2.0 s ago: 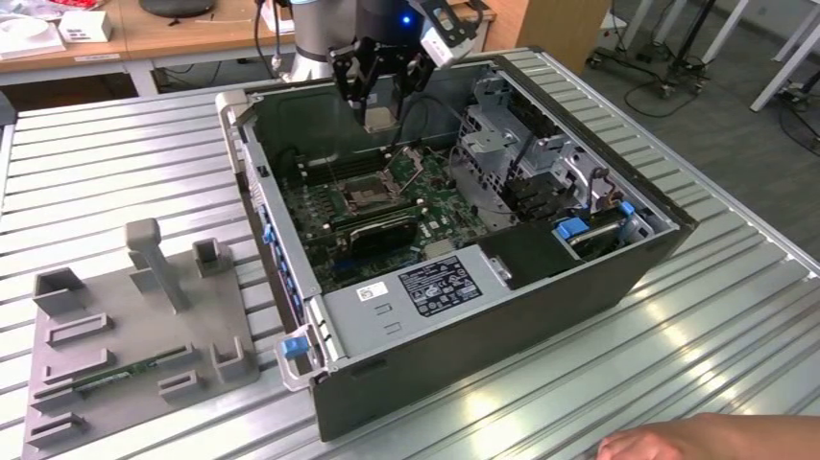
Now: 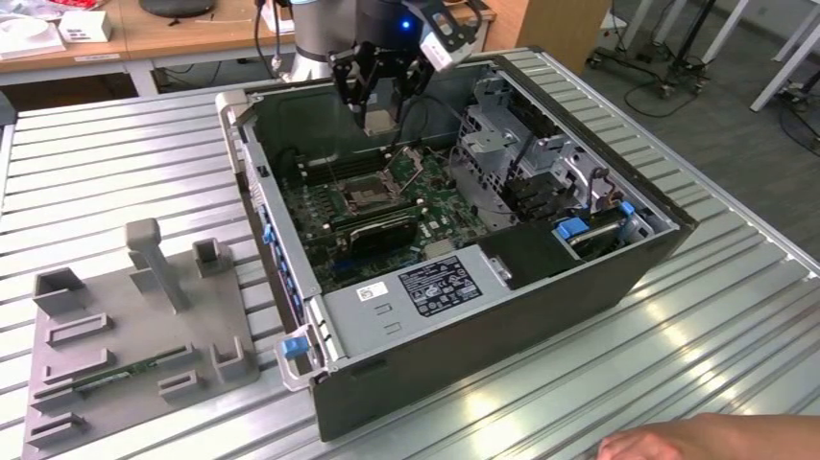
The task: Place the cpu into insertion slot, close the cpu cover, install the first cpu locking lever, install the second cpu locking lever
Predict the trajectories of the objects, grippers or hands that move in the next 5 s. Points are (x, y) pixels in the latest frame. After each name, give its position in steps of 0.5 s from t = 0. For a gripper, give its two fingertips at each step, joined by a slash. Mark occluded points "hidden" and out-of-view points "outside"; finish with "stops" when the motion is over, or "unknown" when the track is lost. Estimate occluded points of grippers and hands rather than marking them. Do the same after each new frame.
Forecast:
silver square CPU: (378, 123) (378, 125) (378, 127) (378, 129) (378, 131) (378, 133) (376, 134) (375, 137) (377, 142) (379, 146) (379, 149)
gripper: (393, 123)/(363, 128) (392, 124)/(363, 129) (392, 126)/(363, 132) (392, 129)/(363, 135) (392, 132)/(362, 137) (391, 133)/(362, 138) (388, 135)/(359, 140) (389, 137)/(360, 143) (391, 142)/(362, 147) (393, 145)/(364, 151) (393, 148)/(364, 154)

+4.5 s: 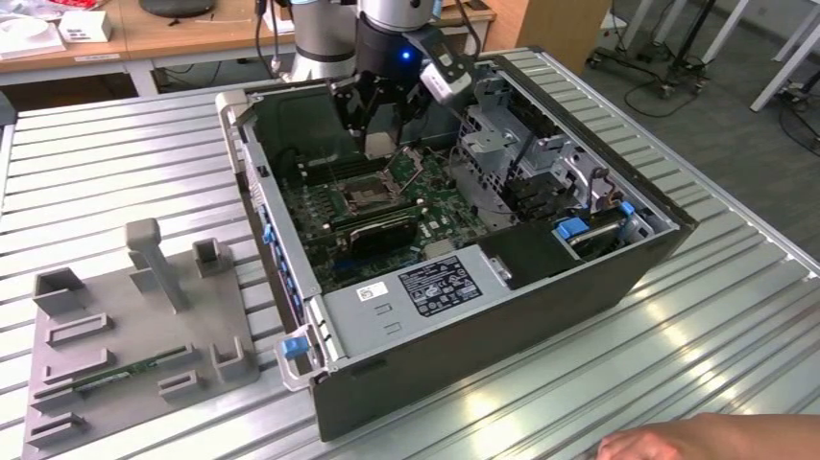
silver square CPU: (379, 146) (379, 149) (379, 151) (378, 152) (377, 153) (375, 153) (375, 155) (375, 157) stops

